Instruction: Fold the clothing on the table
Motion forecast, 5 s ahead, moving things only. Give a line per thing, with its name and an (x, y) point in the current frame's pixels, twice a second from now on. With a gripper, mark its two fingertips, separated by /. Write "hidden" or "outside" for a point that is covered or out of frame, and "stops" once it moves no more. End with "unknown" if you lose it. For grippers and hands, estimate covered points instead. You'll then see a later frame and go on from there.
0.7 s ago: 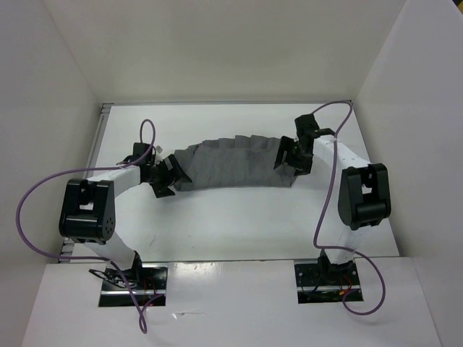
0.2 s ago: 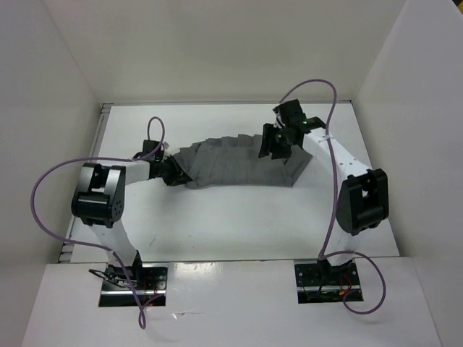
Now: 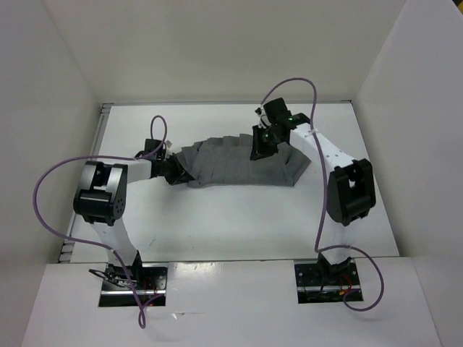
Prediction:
grey pleated skirt: (241, 162) (241, 162) (240, 163) (240, 163) (232, 161) (228, 162) (226, 164) (225, 165) (225, 164) (228, 158) (230, 153)
robot's left gripper: (193, 179)/(193, 179) (189, 173)/(189, 173) (189, 174)/(189, 174) (188, 175)/(188, 175) (181, 148)/(181, 148) (187, 150)/(187, 150) (187, 150)/(187, 150) (187, 154)/(187, 154) (199, 162)/(199, 162) (216, 169)/(216, 169) (208, 157)/(208, 157)
robot's right gripper: (252, 158)/(253, 158) (238, 162)/(247, 162) (236, 161)/(241, 161) (233, 166)/(233, 166) (236, 169)/(236, 169) (217, 176)/(217, 176) (212, 166)/(212, 166) (202, 162)/(202, 162) (203, 166)/(203, 166) (198, 153)/(198, 153) (216, 146)/(216, 146)

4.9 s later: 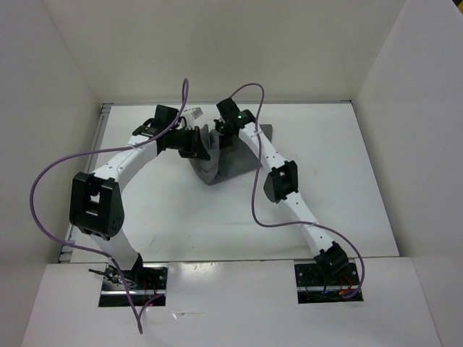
grey pleated skirt: (230, 153) (232, 151) (234, 149) (230, 149) (221, 153) (217, 157) (220, 158) (221, 158) (223, 159) (226, 160) (228, 160)
robot's left gripper: (210, 158)/(210, 158) (208, 153)/(208, 153) (208, 152)/(208, 152) (204, 149)/(204, 149) (211, 141)/(211, 141) (232, 148)/(232, 148) (234, 138)/(246, 134) (229, 112)/(232, 112) (214, 170)/(214, 170) (217, 170)/(217, 170) (207, 159)/(220, 156)
robot's right gripper: (212, 149)/(212, 149) (270, 122)/(271, 122) (282, 136)/(284, 136) (269, 145)/(272, 145) (249, 154)/(251, 154) (243, 159)/(246, 158) (248, 157)/(251, 157) (273, 126)/(276, 126) (233, 135)/(233, 135) (248, 167)/(248, 167) (244, 149)/(248, 149)

